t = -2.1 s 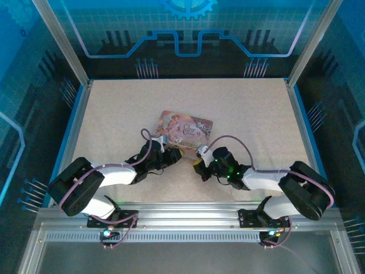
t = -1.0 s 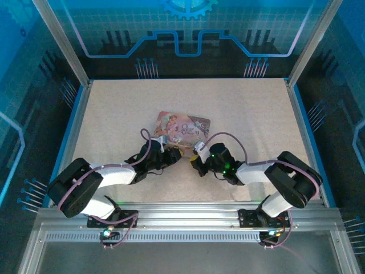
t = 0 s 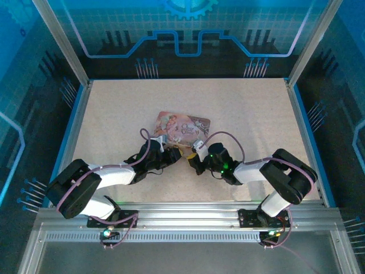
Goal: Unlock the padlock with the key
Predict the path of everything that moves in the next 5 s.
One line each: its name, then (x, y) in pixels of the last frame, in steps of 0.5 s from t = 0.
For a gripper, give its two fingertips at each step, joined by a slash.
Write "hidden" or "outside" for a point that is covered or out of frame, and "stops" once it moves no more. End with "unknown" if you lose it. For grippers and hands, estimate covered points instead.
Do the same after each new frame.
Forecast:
robot's left gripper: (179, 155)/(181, 153) (179, 155)/(181, 153) (179, 154)/(181, 153) (179, 153)/(181, 151) (178, 151)/(181, 149) (179, 153)/(182, 151) (179, 155)/(187, 150) (168, 158)/(176, 151) (170, 161)/(175, 156) (174, 161)/(178, 156) (175, 160)/(178, 156)
robot's right gripper: (188, 158)/(188, 158) (188, 157)/(188, 157) (187, 156)/(187, 156) (185, 154)/(185, 154) (184, 151)/(184, 151) (185, 154)/(185, 154) (186, 156)/(186, 155) (186, 158)/(186, 158) (184, 161)/(184, 161) (182, 161)/(182, 161) (181, 161)/(181, 161)

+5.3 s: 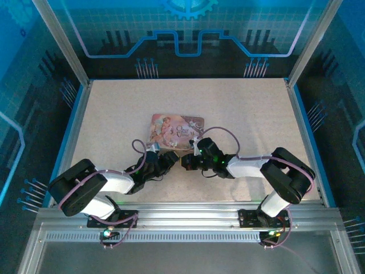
robot's left gripper: (175, 159)/(178, 156) (175, 158)/(176, 157) (174, 158)/(175, 158) (173, 160)/(173, 159) stops
robot's right gripper: (180, 161)/(181, 161) (180, 161)/(180, 162) (179, 162)/(184, 162) (187, 158)/(200, 150) (192, 160)/(204, 142) (188, 173)/(194, 151) (181, 176)/(184, 158) (176, 169)/(178, 159) (176, 165)/(177, 160) (176, 162)/(176, 162) (176, 161)/(176, 161)

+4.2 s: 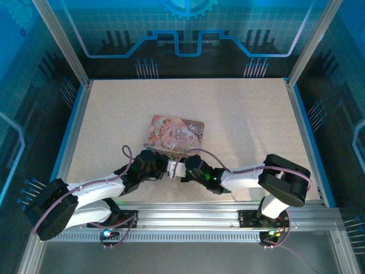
pink illustrated tin box: (175, 138) (174, 138) (174, 137) (175, 136) (175, 136) (175, 136) (174, 136) (174, 135) (174, 134) (175, 132) (175, 130)
robot's left gripper: (171, 160)/(171, 160) (170, 160)/(171, 160) (170, 159)/(170, 159) (172, 158)/(172, 157) (172, 158)/(172, 158) (172, 160)/(174, 155) (164, 161)/(170, 150) (153, 160)/(160, 148) (137, 151)/(148, 138) (137, 140)/(150, 130) (138, 141)/(151, 130)
robot's right gripper: (176, 163)/(176, 161) (176, 162)/(176, 162) (175, 161)/(175, 161) (176, 160)/(176, 160) (177, 161)/(177, 161) (176, 160)/(176, 160) (176, 159)/(176, 159) (176, 161)/(179, 160) (177, 158)/(183, 156) (182, 153)/(189, 151) (184, 153)/(191, 149)

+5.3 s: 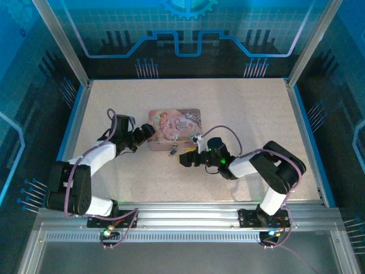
small blue padlock with key: (173, 152) (177, 148) (179, 147) (178, 147) (178, 146) (177, 146) hidden hidden (177, 147) (178, 147) (180, 148)
robot's left gripper: (143, 141)/(154, 132) (153, 143)/(163, 135) (149, 138)/(159, 130) (163, 128)/(174, 122) (169, 132)/(179, 127) stops
robot's right gripper: (178, 156)/(186, 152) (179, 147)/(186, 143) (179, 152)/(185, 148) (178, 150)/(183, 147) (176, 148)/(182, 145) (175, 145)/(181, 143) (174, 144)/(180, 142) (175, 143)/(179, 142) (177, 143)/(179, 142) (179, 142)/(179, 142) (181, 143)/(181, 143)

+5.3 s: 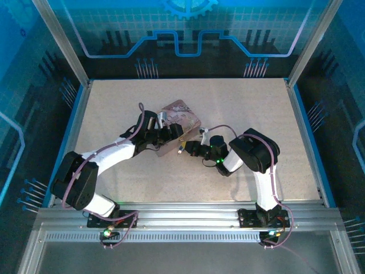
pink illustrated tin box: (172, 127) (169, 130) (164, 130) stops
small blue padlock with key: (181, 148) (182, 148) (181, 146) (182, 144) (186, 139) (189, 136) (197, 146) (201, 158) (204, 171) (205, 176) (204, 175)
robot's left gripper: (173, 137)/(183, 132) (175, 139)/(184, 134) (175, 139)/(184, 134) (175, 139)/(184, 134) (174, 139)/(184, 134) (164, 140)/(176, 134) (143, 139)/(158, 132) (133, 140)/(149, 132) stops
robot's right gripper: (183, 143)/(183, 143) (184, 143)/(184, 143) (183, 140)/(183, 141) (183, 138)/(183, 138) (188, 133)/(188, 133) (191, 132)/(191, 132) (198, 139)/(198, 139) (202, 157)/(203, 157) (204, 168)/(204, 168) stops

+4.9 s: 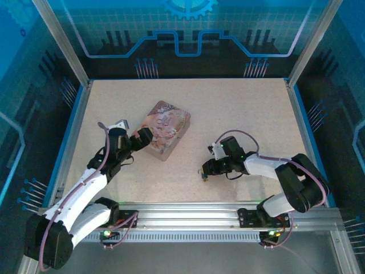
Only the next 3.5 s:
robot's left gripper: (133, 140)/(148, 132) (131, 142)/(147, 133) (113, 135)/(132, 127) (100, 136)/(121, 130) (101, 138)/(122, 133) (107, 137)/(127, 132) (113, 131)/(133, 129) (116, 125)/(135, 124)
robot's right gripper: (202, 170)/(205, 170) (208, 161)/(212, 160) (230, 140)/(241, 139) (245, 133)/(265, 134) (246, 133)/(265, 134) (240, 130)/(259, 129) (236, 127)/(255, 125) (236, 128)/(255, 125)

